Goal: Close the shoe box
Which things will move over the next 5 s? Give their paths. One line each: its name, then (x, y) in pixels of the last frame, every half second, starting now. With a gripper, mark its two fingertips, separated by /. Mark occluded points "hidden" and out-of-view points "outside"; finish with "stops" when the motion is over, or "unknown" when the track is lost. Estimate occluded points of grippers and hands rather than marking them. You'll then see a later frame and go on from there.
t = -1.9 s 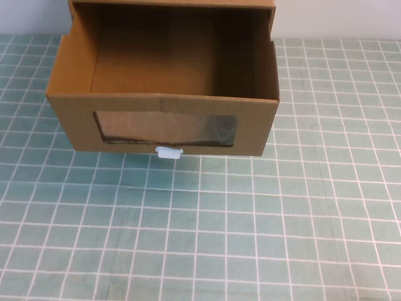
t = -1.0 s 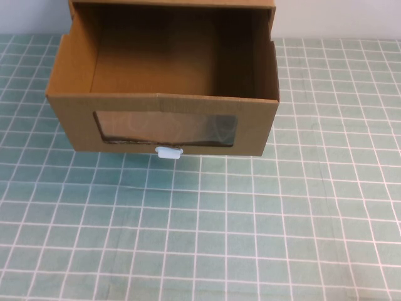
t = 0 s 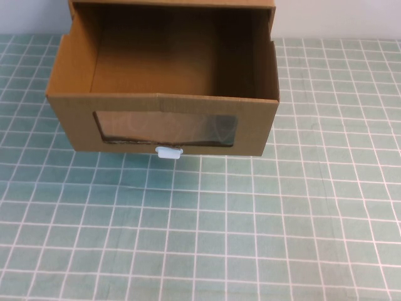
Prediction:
robot's right gripper: outside outside outside outside outside (255, 110)/(255, 110) (167, 188)/(167, 188) (154, 193)/(154, 193) (158, 144)/(158, 144) (184, 203)/(184, 203) (242, 163)/(242, 163)

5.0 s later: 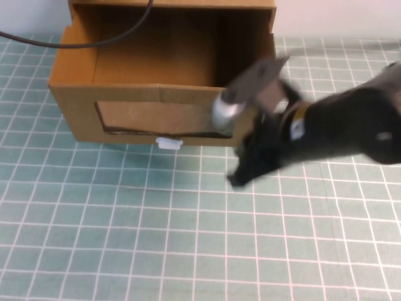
brown cardboard shoe box drawer: (164, 76) (164, 76) (164, 76) (164, 76) (164, 75) (166, 69) (167, 64) (169, 63) (172, 62) (174, 61) (176, 57)
robot's right gripper: (241, 150)/(241, 150) (231, 77)/(231, 77) (214, 119)/(214, 119) (181, 181)/(182, 181) (170, 135)/(170, 134) (159, 119)/(160, 118) (159, 155)/(159, 155) (182, 135)/(182, 135) (164, 135)/(164, 135) (165, 102)/(165, 102) (168, 86)/(168, 86)

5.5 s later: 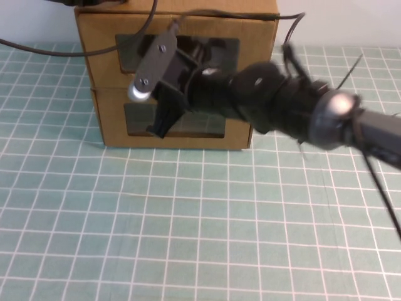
brown cardboard shoe box drawer: (177, 53) (175, 44) stops
robot's left gripper: outside outside outside outside outside outside (8, 208)/(8, 208) (3, 208)/(3, 208) outside outside outside
robot's right gripper: (145, 81)/(145, 81) (159, 59)/(159, 59) outside outside outside outside outside stops

